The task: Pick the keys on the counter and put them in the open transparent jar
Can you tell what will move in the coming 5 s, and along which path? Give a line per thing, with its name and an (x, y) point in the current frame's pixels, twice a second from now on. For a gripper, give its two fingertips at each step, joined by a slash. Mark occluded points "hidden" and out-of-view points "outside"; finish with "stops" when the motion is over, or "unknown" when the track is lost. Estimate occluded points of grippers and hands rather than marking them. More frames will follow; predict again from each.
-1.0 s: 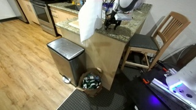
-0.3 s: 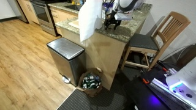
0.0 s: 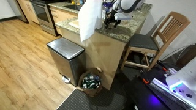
small dark keys: (109, 28) (109, 28) (109, 28) (109, 27) (110, 26) (110, 25) (112, 23) (123, 15) (137, 5) hidden hidden
gripper: (114, 27)/(106, 28) (114, 24)/(106, 25) (115, 25)/(107, 26) (113, 27)/(109, 28) (111, 26)/(110, 26) (111, 25)/(111, 25) (108, 23)/(108, 23) (125, 14)/(125, 14) (138, 3)/(138, 3) outside outside

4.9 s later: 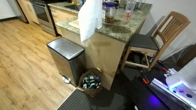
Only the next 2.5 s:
small dark keys: hidden hidden hidden (131, 0) (129, 2) (129, 6)
gripper: outside outside outside outside outside (132, 0)/outside

